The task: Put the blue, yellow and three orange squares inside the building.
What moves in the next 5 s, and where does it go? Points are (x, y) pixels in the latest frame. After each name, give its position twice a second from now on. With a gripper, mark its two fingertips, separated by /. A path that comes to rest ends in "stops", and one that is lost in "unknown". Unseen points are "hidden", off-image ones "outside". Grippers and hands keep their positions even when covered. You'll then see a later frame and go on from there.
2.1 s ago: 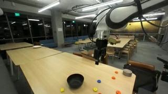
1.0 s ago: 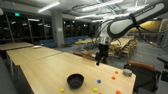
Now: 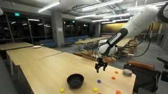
gripper: (104, 71)/(98, 73) (104, 73)/(97, 75) (103, 77)/(96, 78) (103, 80)/(96, 81) (104, 80)/(97, 82) (105, 80)/(98, 81) (104, 79)/(97, 81) (103, 80)/(95, 81) (102, 81)/(95, 82) (102, 81)/(96, 82) (100, 81)/(97, 82)

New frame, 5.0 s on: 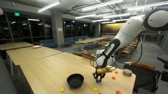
blue ring block: (98, 81) (94, 78) (88, 73) (82, 72) (79, 74) (76, 81) (75, 82) stops
gripper: (100, 81)/(97, 82) (97, 78)/(94, 79) (90, 73)/(87, 74) (84, 72)/(81, 73) (81, 74)/(77, 75) (84, 75)/(78, 76) (93, 77)/(87, 80) (103, 82)/(98, 87) (101, 84)/(96, 89) (100, 86)/(94, 90) (98, 87)/(92, 92)

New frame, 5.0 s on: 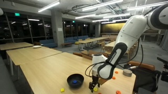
yellow ring block: (95, 90) (95, 90) (95, 90) (96, 89) (92, 81) (87, 73) (81, 73) (78, 77) (78, 82) stops
gripper: (98, 87)/(92, 92) (98, 87)/(92, 91) (98, 87)/(93, 91) (97, 88)/(94, 90) (94, 80)/(91, 82) (88, 72)/(85, 73) (82, 72)/(79, 73) (82, 74)/(76, 74) (88, 76)/(81, 78) (97, 83)/(90, 86) (102, 89)/(95, 93)

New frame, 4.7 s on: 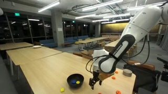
orange ring block: (100, 93) (100, 93) (100, 93) (100, 93) (100, 93) (102, 93) (100, 90) (93, 78) (86, 72) (80, 73) (79, 78)
gripper: (100, 85)/(93, 89) (103, 90)/outside (106, 92)/outside (106, 93)/outside (105, 93)/outside (103, 93)/outside (101, 90)/(98, 92) (94, 77)/(91, 78) (87, 71)/(84, 72) (81, 72)/(78, 73) (82, 75)/(77, 76)

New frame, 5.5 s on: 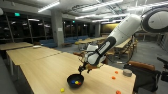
orange ring block: (113, 78) (113, 78) (113, 78) (113, 78) (113, 78) (113, 78) (113, 78) (113, 78) (113, 78) (112, 76) (111, 75)
gripper: (87, 73)/(80, 74) (100, 69)/(93, 70) (114, 74)/(106, 73) (119, 77)/(111, 75) (121, 79)/(112, 77) (119, 79)/(111, 78) (118, 78)/(111, 77) (118, 78)/(110, 77) (117, 78)/(110, 78) (115, 78)/(112, 78) (112, 75)/(109, 75)

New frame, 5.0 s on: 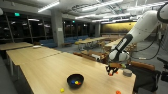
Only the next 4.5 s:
orange ring block: (111, 75) (101, 71) (92, 71) (84, 71) (79, 75) (76, 78) (75, 80) stops
gripper: (112, 75)/(109, 75) (103, 71)/(100, 71) (93, 70)/(89, 70) (85, 71)/(82, 71) (80, 75)/(76, 75) (82, 76)/(76, 76) (87, 75)/(80, 76) (100, 70)/(93, 70) (113, 70)/(106, 69) (117, 70)/(110, 68)

